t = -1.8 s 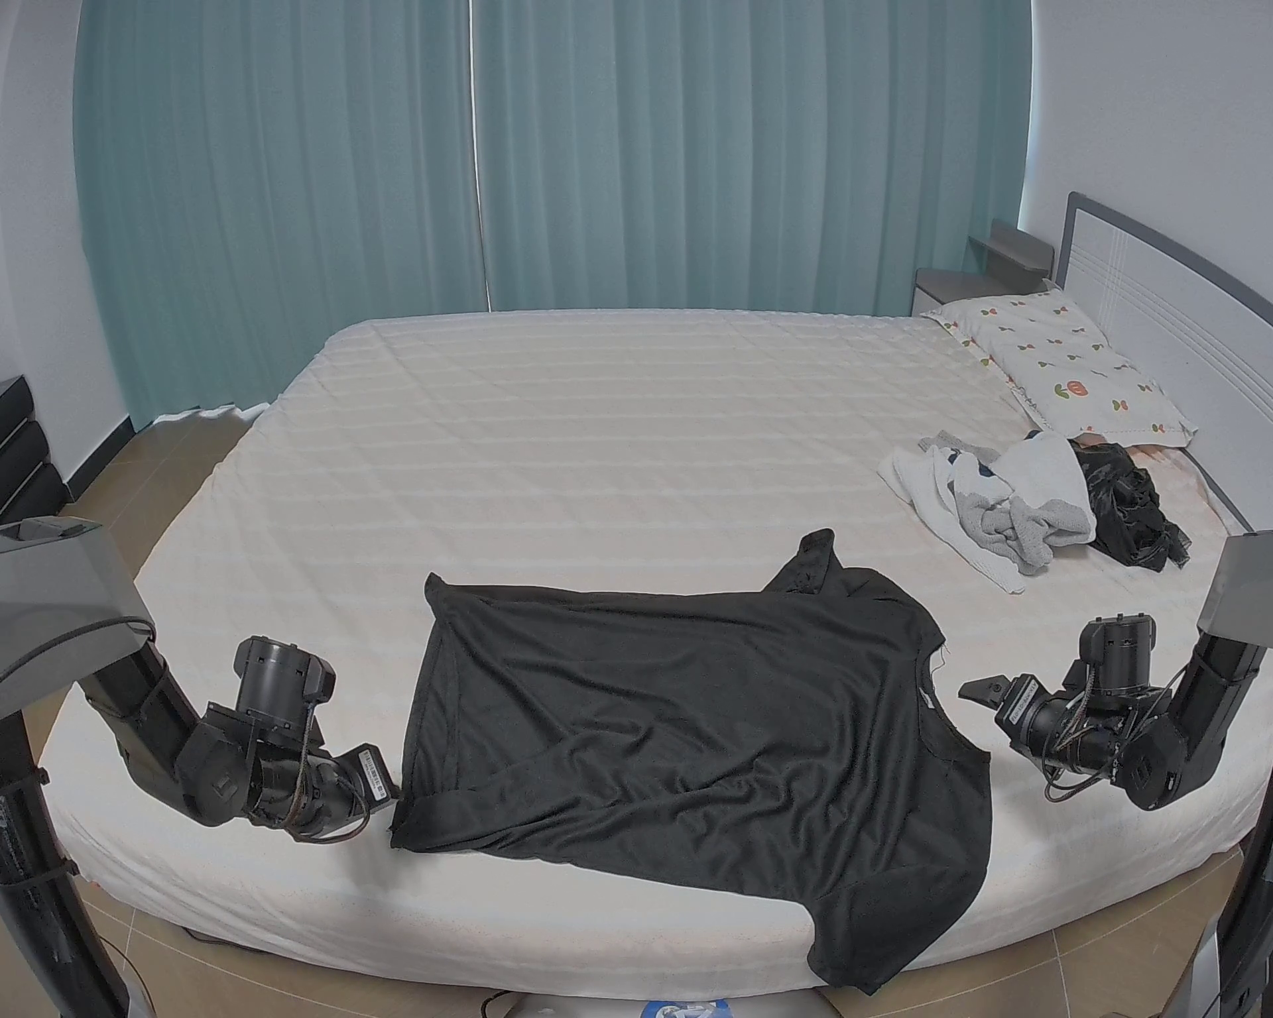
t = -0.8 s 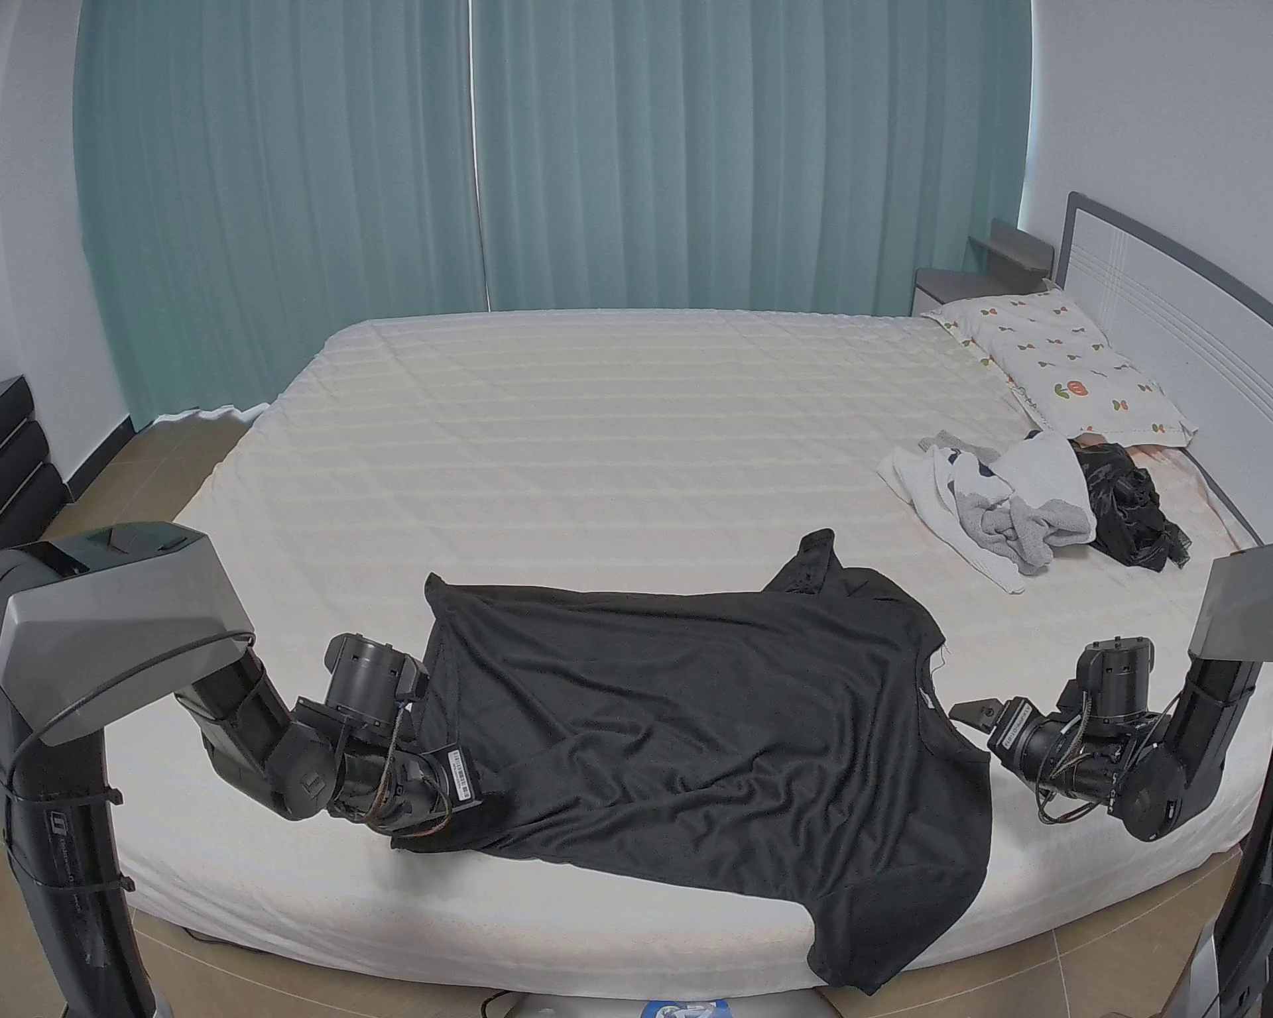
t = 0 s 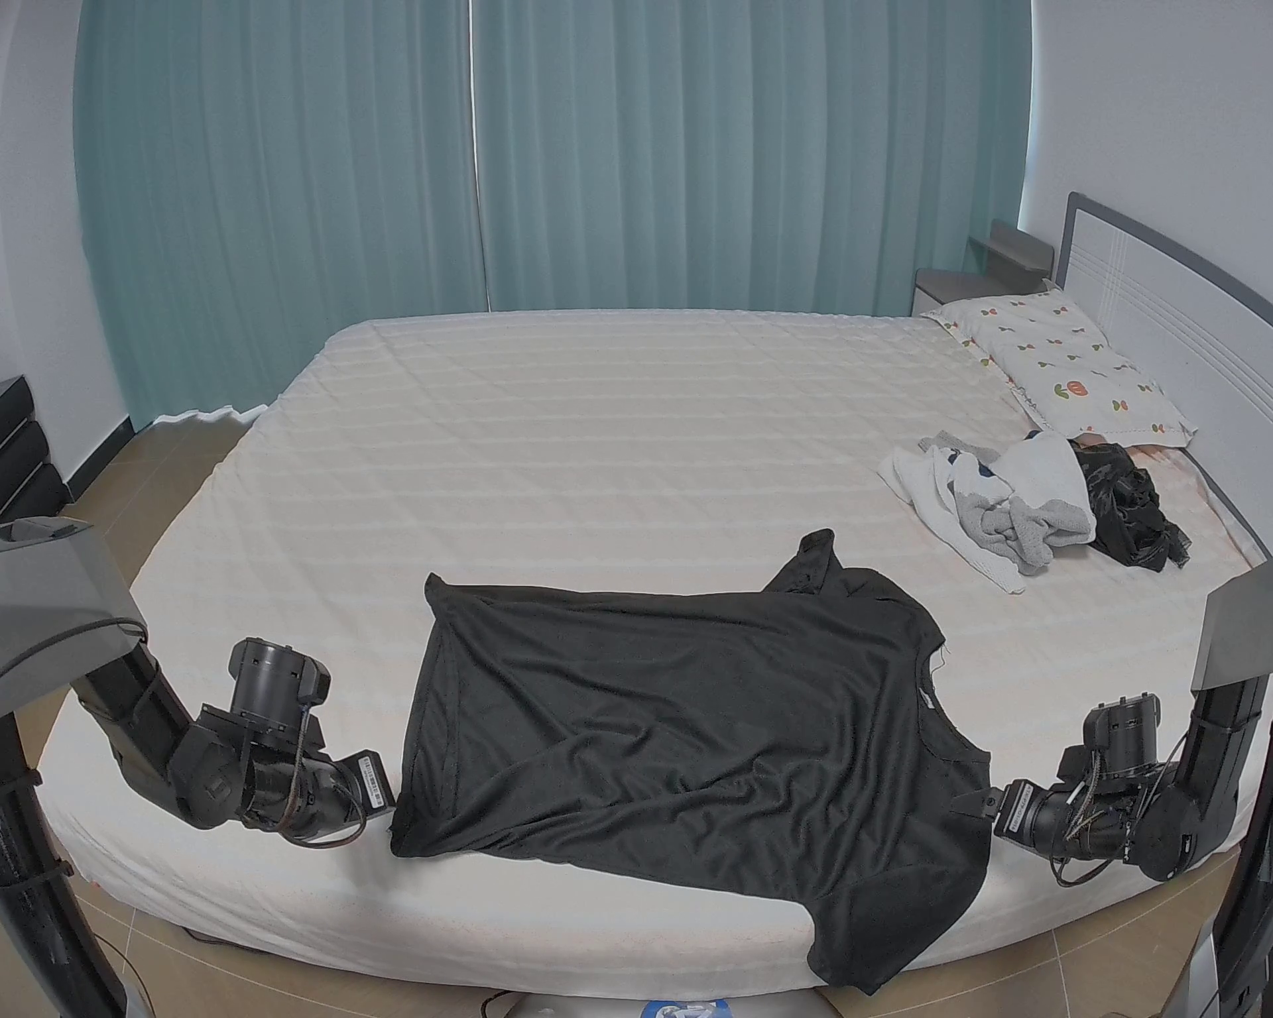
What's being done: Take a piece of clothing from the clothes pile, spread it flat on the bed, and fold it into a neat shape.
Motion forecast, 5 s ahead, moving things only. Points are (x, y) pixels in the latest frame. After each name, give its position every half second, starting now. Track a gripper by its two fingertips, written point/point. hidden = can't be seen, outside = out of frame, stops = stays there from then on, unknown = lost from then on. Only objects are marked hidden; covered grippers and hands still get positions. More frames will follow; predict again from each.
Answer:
robot's left gripper: (385, 805)/(389, 803) (389, 774)/(393, 772) (394, 769)/(398, 766) (413, 715)/(417, 712) (446, 713)/(470, 694) (449, 731)/(516, 684) (471, 733)/(491, 723) (437, 701)/(441, 699) (425, 654)/(429, 651) (433, 626)/(436, 623) (401, 660)/(463, 622)
robot's right gripper: (956, 800)/(1015, 829) (954, 795)/(1010, 825) (959, 794)/(972, 801) (992, 752)/(995, 754) (991, 739)/(1008, 751) (974, 726)/(1020, 760) stops

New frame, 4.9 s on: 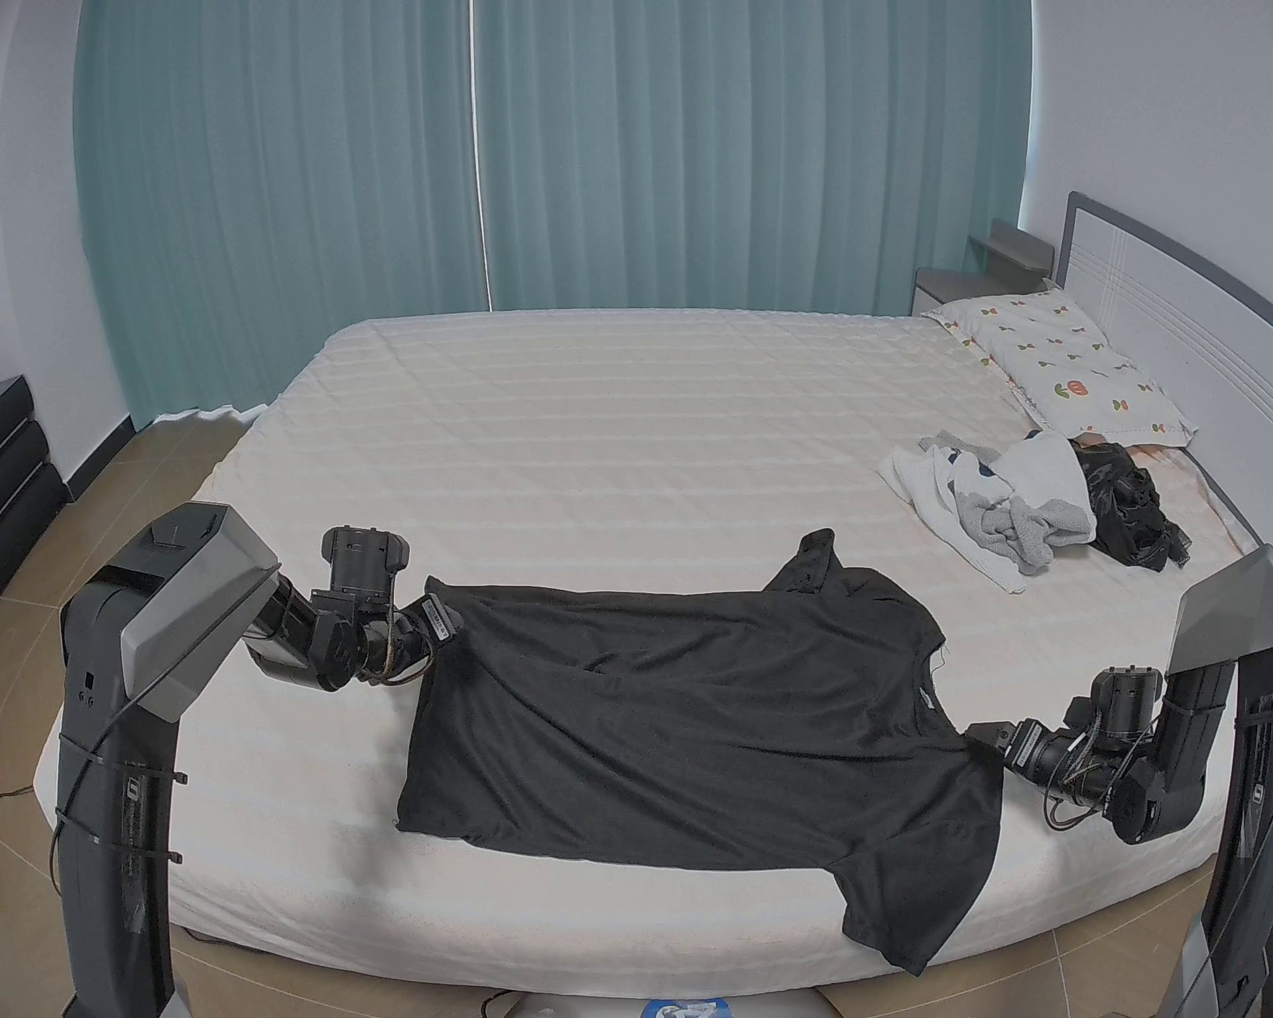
black T-shirt: (722, 734) (722, 734) (722, 734) (722, 734) (722, 734) (720, 735) (708, 739) (706, 740) (704, 746) (699, 758) (695, 769)
robot's left gripper: (411, 651)/(459, 622) (373, 727)/(436, 683) (367, 809)/(435, 766) (394, 826)/(469, 787) (397, 833)/(470, 797) (420, 818)/(425, 815) (395, 854)/(399, 851) (389, 858)/(394, 855) (383, 875)/(388, 872) (363, 910)/(369, 908) (364, 920)/(372, 919)
robot's right gripper: (974, 725)/(1020, 759) (974, 728)/(1020, 763) (968, 736)/(1015, 770) (983, 738)/(1028, 774) (977, 769)/(1023, 805) (957, 814)/(1008, 844) (950, 827)/(1006, 852) (934, 814)/(988, 837) (972, 853)/(976, 854) (975, 864)/(979, 864) (981, 885)/(985, 885)

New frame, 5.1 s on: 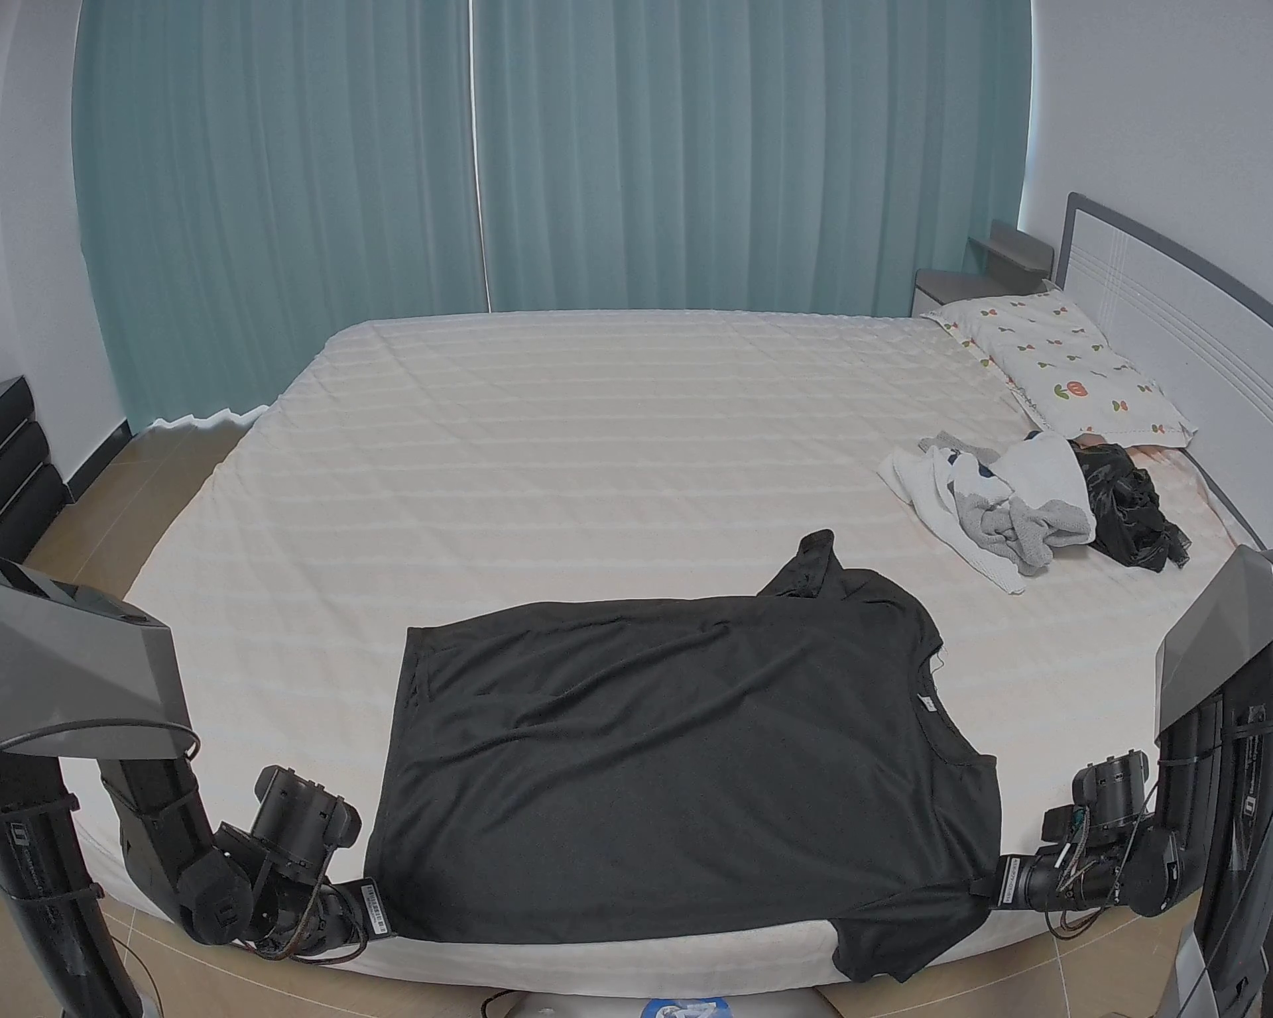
black T-shirt: (694, 771) (694, 773) (694, 773) (689, 765) (681, 751) (662, 756) (634, 773) (623, 782) stops
robot's left gripper: (358, 924)/(384, 920) (325, 884)/(409, 856) (337, 868)/(412, 821) (338, 876)/(410, 827) (343, 869)/(413, 816) (342, 867)/(414, 816) (342, 869)/(413, 818) (354, 871)/(423, 819) (355, 875)/(423, 821) (353, 884)/(419, 831) (353, 888)/(419, 835)
robot's right gripper: (978, 884)/(988, 885) (976, 817)/(1033, 836) (999, 755)/(1041, 794) (997, 753)/(1038, 794) (987, 756)/(1030, 795) (981, 756)/(1024, 794) (915, 715)/(968, 752) (860, 613)/(914, 664) (824, 584)/(893, 611) (801, 562)/(865, 585) (825, 587)/(836, 592)

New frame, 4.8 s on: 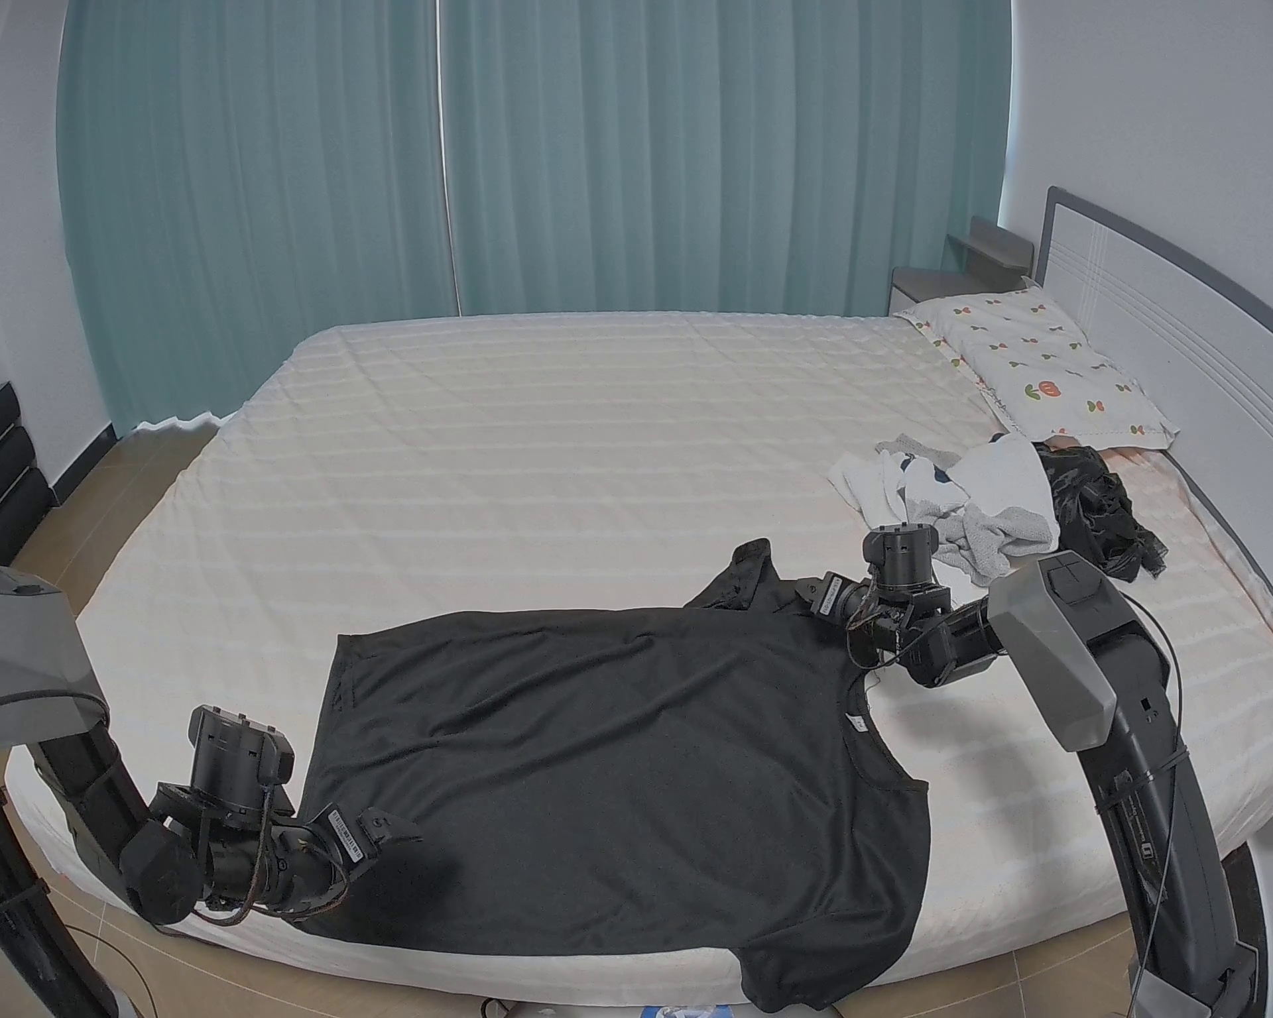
robot's left gripper: (353, 887)/(419, 834) (353, 890)/(419, 837) (352, 891)/(419, 838) (334, 797)/(393, 734) (329, 664)/(386, 606) (345, 655)/(399, 605) (365, 655)/(397, 628) (358, 622)/(361, 619) (341, 615)/(344, 612) stops
robot's right gripper: (804, 578)/(857, 601) (853, 576)/(856, 578) (862, 601)/(871, 606) (842, 584)/(904, 618) (840, 603)/(904, 636) (844, 613)/(907, 652) (844, 609)/(907, 648) (844, 606)/(906, 645) (843, 610)/(905, 649) (828, 620)/(891, 654) (868, 600)/(871, 602)

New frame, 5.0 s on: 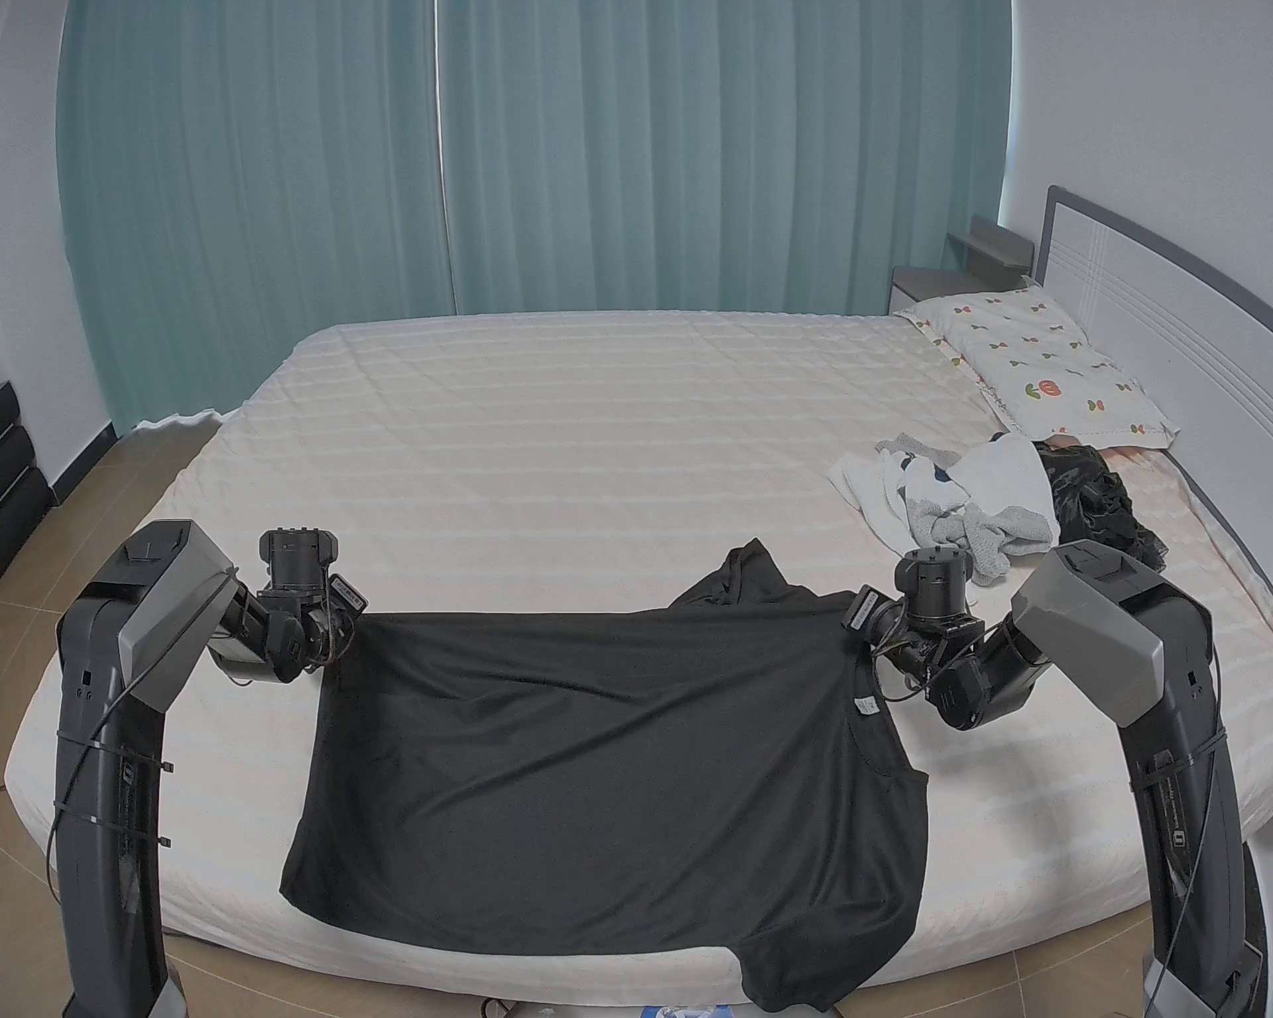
black T-shirt: (617, 781) (615, 778) (615, 777) (615, 777) (617, 756) (619, 730) (621, 720) (621, 720) (622, 716) stops
robot's left gripper: (337, 617)/(340, 614) (331, 619)/(333, 616) (314, 646)/(358, 589) (297, 661)/(344, 599) (298, 806)/(357, 746) (295, 846)/(360, 801) (298, 856)/(362, 814) (306, 842)/(365, 804) (312, 802)/(315, 799) (305, 785)/(308, 782) (305, 786)/(308, 783)
robot's right gripper: (868, 600)/(871, 602) (879, 601)/(883, 603) (847, 599)/(910, 630) (884, 618)/(949, 654) (889, 681)/(955, 720) (883, 722)/(952, 759) (875, 737)/(944, 772) (869, 730)/(938, 765) (866, 751)/(933, 784) (855, 757)/(920, 790) (887, 707)/(890, 709)

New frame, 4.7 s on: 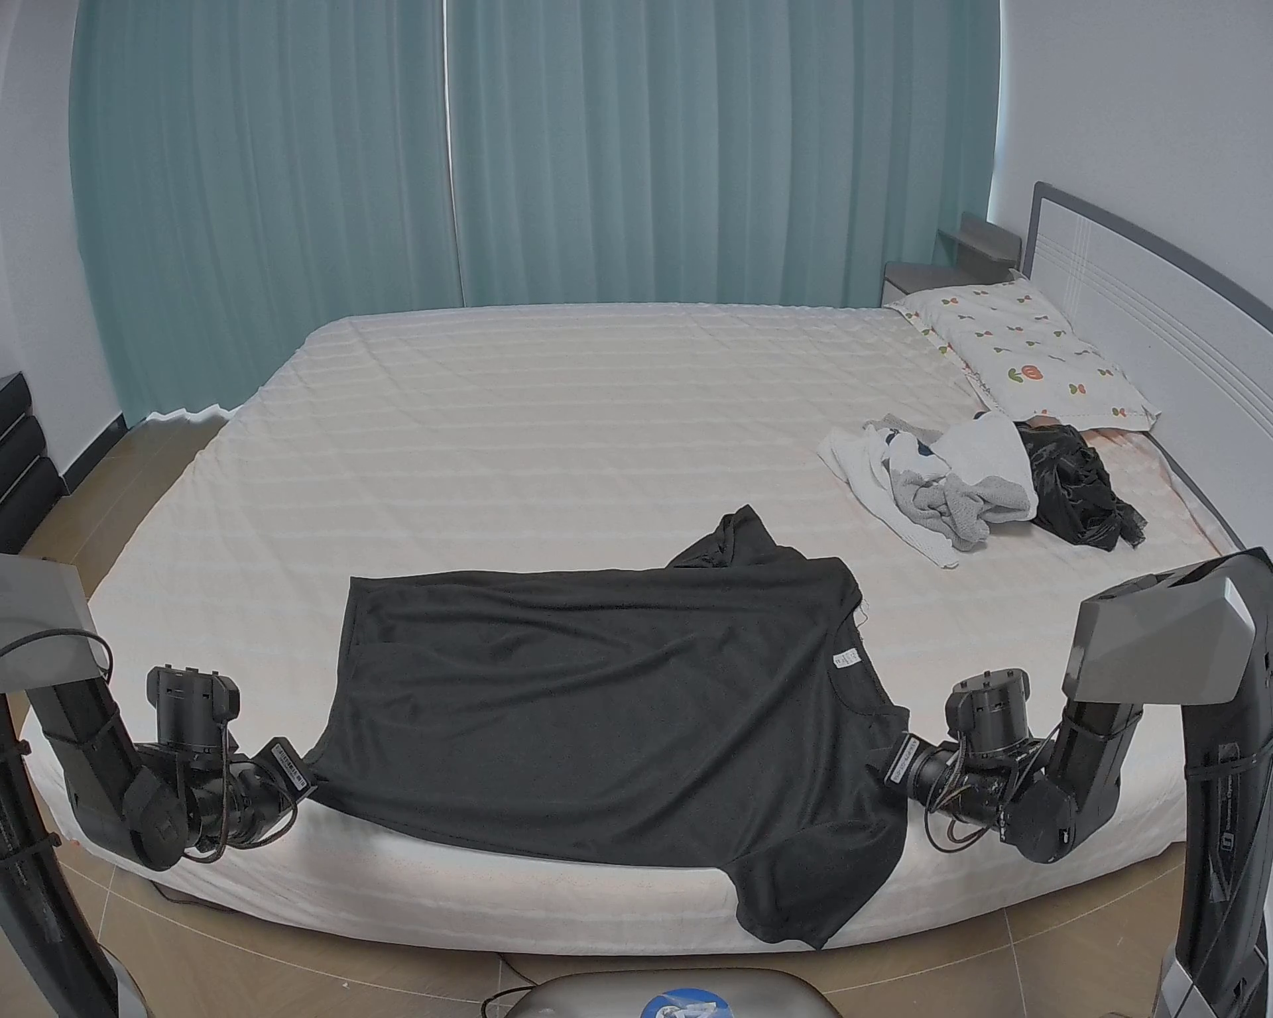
black T-shirt: (623, 714) (619, 706) (617, 702) (617, 702) (617, 702) (618, 702) (627, 700) (629, 706) (630, 722) (638, 745) (645, 750)
robot's left gripper: (305, 785)/(308, 782) (306, 783)/(308, 780) (312, 790)/(314, 787) (313, 792)/(315, 788) (312, 793)/(315, 789) (312, 791)/(315, 788) (307, 791)/(310, 788) (299, 805)/(302, 803) (294, 829)/(298, 827) (294, 872)/(298, 871) (299, 931)/(304, 930)
robot's right gripper: (873, 750)/(904, 767) (884, 686)/(888, 687) (871, 691)/(930, 720) (853, 789)/(913, 808) (830, 812)/(895, 823) (849, 812)/(862, 814) (902, 809)/(905, 810) (928, 829)/(931, 829) (940, 841)/(944, 841) (970, 853)/(974, 853) (983, 873)/(986, 873)

